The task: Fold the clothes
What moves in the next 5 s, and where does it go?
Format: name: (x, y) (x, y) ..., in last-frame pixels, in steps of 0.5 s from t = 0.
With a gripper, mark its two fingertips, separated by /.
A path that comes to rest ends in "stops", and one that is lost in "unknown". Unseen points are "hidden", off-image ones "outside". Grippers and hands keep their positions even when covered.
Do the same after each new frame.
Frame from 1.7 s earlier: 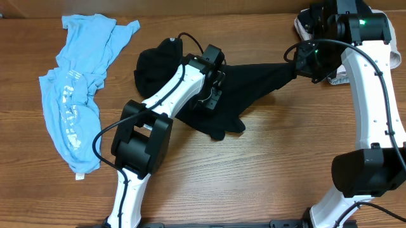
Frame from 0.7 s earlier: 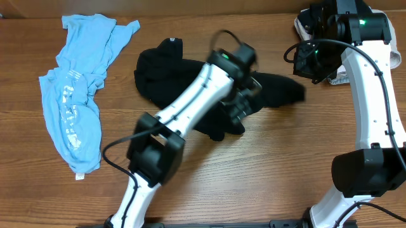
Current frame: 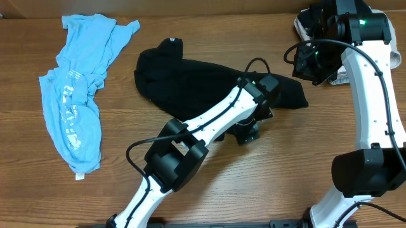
black t-shirt: (210, 92) (210, 92) (210, 92) (210, 92) (210, 91) (211, 87) (212, 85) stops
robot's left gripper: (228, 117)/(242, 140) (226, 127)/(226, 127) (227, 114)/(241, 134) (231, 132)/(240, 148) (227, 130)/(227, 130) (201, 70)/(201, 71) (183, 64)/(183, 64) (183, 64)/(183, 64) (182, 63)/(182, 63) (182, 63)/(182, 63) (176, 55)/(176, 56)
robot's right gripper: (294, 76)/(301, 77) (290, 74)/(304, 78) (290, 73)/(305, 77) (290, 74)/(305, 78) (290, 74)/(305, 78) (289, 74)/(306, 78) (277, 94)/(292, 99) (286, 102)/(300, 109) (295, 96)/(309, 104) (289, 98)/(308, 109) (293, 102)/(301, 107)

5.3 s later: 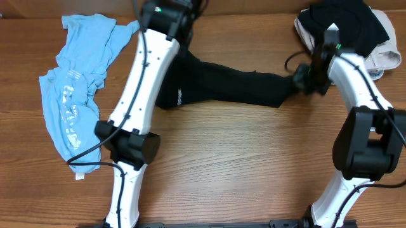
black t-shirt: (213, 81) (214, 57) (211, 60) (210, 55) (212, 37) (214, 36) (216, 45) (225, 56) (230, 83) (236, 95) (234, 88)
robot's left gripper: (159, 43)/(160, 43) (121, 3)/(121, 3) outside outside outside outside (113, 23)/(113, 23) (136, 59)/(137, 59) (145, 115)/(145, 115) (156, 129)/(156, 129) (151, 101)/(151, 101)
robot's right gripper: (300, 88)/(300, 88) (322, 40)/(322, 40) outside outside outside outside (320, 35)/(320, 35) (337, 59)/(337, 59) (319, 128)/(319, 128) (314, 150)/(314, 150) (315, 134)/(315, 134)

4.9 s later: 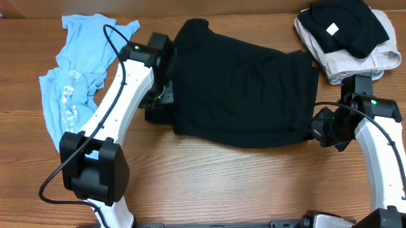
black t-shirt: (235, 90) (233, 81) (232, 78) (232, 78) (231, 78) (231, 78) (231, 78) (231, 78) (231, 78) (230, 78) (227, 79)
robot's left gripper: (154, 107)/(155, 107) (146, 78)/(146, 78) (152, 65)/(153, 65) (153, 58)/(153, 58) (133, 51)/(165, 51) (97, 27)/(141, 25) (116, 71)/(155, 65) (134, 105)/(165, 99) (135, 103)/(160, 97) (149, 100)/(158, 98) (154, 104)/(155, 104)
robot's right gripper: (314, 136)/(314, 136) (322, 116)/(322, 116) (318, 105)/(318, 105) (315, 100)/(315, 100) (304, 92)/(325, 105) (323, 82)/(349, 99) (320, 105)/(346, 123) (305, 115)/(328, 130) (306, 110)/(328, 126) stops

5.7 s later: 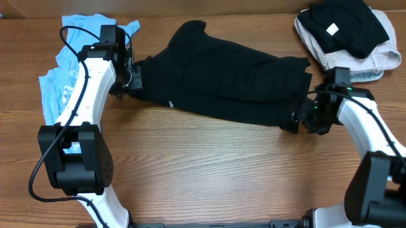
black t-shirt: (223, 79) (222, 81) (220, 83) (217, 89) (214, 98) stops
robot's left gripper: (132, 90)/(132, 90) (132, 92)/(132, 91) (127, 95)/(127, 95) (122, 110)/(123, 110) (123, 130)/(130, 129) (110, 127)/(143, 120) (122, 28)/(157, 25) (151, 14)/(180, 15) (171, 38)/(196, 42) (175, 43)/(189, 43) (179, 55)/(179, 55)
robot's right gripper: (290, 118)/(305, 126) (287, 126)/(296, 131) (293, 133)/(295, 133) (303, 148)/(303, 148) (314, 155)/(314, 155) (326, 131)/(329, 133) (324, 86)/(344, 96) (323, 88)/(344, 98) (317, 96)/(338, 105) stops

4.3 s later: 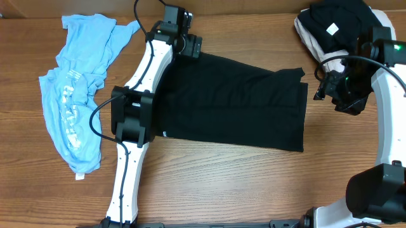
robot's left gripper: (171, 44)/(196, 46) (182, 50)/(182, 50) (177, 48)/(177, 48) (172, 80)/(180, 80) (167, 69)/(187, 70) (163, 51)/(186, 53) (161, 62)/(183, 70) (162, 58)/(183, 66) (166, 71)/(172, 72) (169, 52)/(169, 52) (164, 46)/(164, 46)
robot's right gripper: (315, 99)/(335, 109) (315, 98)/(335, 107) (315, 97)/(335, 107) (315, 93)/(335, 103) (313, 89)/(334, 100) (313, 89)/(334, 99) (313, 90)/(334, 100) (311, 89)/(332, 100) (311, 90)/(332, 100) (309, 84)/(330, 94) (297, 64)/(317, 72)

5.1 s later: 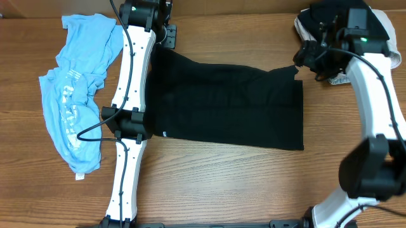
black t-shirt: (213, 102) (213, 102) (213, 102) (213, 101) (215, 97) (216, 97) (216, 98) (216, 98) (216, 98) (215, 96) (215, 92)
robot's left gripper: (163, 46)/(163, 46) (161, 46)/(162, 46) (159, 45)/(160, 45) (153, 43)/(153, 43) (149, 37)/(150, 37) (149, 41)/(150, 41) (142, 47)/(170, 45) (141, 56)/(164, 51) (150, 63)/(166, 58) (158, 56)/(158, 56) (152, 19)/(152, 19)
robot's right gripper: (295, 60)/(314, 67) (289, 69)/(305, 75) (287, 71)/(296, 74) (287, 72)/(287, 72) (309, 54)/(309, 54) (308, 69)/(308, 69) (307, 67)/(307, 67) (307, 66)/(307, 66) (307, 67)/(307, 67) (307, 66)/(307, 66) (304, 57)/(304, 57)

